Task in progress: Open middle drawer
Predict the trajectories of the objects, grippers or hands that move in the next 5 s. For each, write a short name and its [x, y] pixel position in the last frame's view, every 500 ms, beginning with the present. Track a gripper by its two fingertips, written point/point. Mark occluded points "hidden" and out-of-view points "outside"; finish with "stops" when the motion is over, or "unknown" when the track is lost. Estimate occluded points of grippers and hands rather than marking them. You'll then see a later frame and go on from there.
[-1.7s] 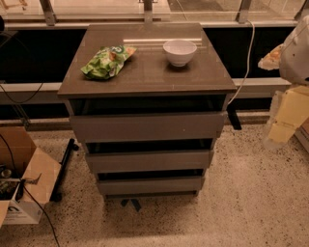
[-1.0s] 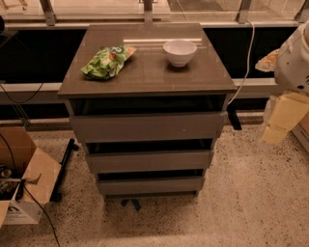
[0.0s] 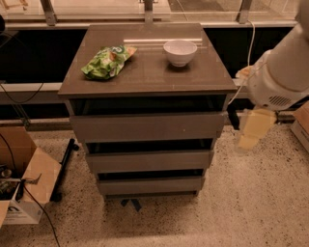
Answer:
robot gripper: [241, 151]/[237, 75] [227, 163]/[223, 94] [219, 171]/[217, 108] [215, 177]/[215, 120] [207, 177]/[210, 125] [198, 174]/[203, 127] [195, 175]/[203, 131] [194, 178]/[205, 137] [192, 180]/[205, 141] [190, 181]/[202, 143] [185, 180]/[196, 145]

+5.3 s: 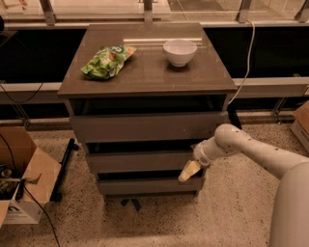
gray drawer: [150, 157] [150, 157] [150, 158] [149, 163] [149, 164] [149, 163] [150, 162] [150, 162] [150, 164] [150, 167] [150, 167]
robot gripper: [181, 179]/[191, 147] [180, 176]/[190, 146] [182, 167]/[189, 147] [184, 168]/[186, 157] [184, 168]/[185, 160] [184, 166]/[185, 158] [179, 172]/[184, 153] [179, 178]/[189, 151] [182, 174]/[189, 155] [184, 176]/[189, 161] [184, 175]/[188, 161]

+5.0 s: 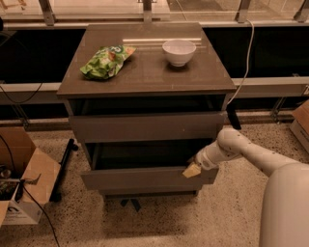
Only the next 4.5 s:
gray drawer: [150, 167] [150, 170] [151, 174] [150, 177] [151, 178] [151, 178] [151, 178] [150, 181] [151, 184] [151, 186]
robot gripper: [184, 175]/[188, 161] [184, 187]/[194, 162] [185, 198]/[199, 169] [186, 202]/[199, 174] [186, 204]/[200, 177] [186, 203]/[199, 178] [188, 198]/[196, 181] [191, 205]/[195, 188] [195, 214]/[198, 189] [199, 224]/[201, 190]

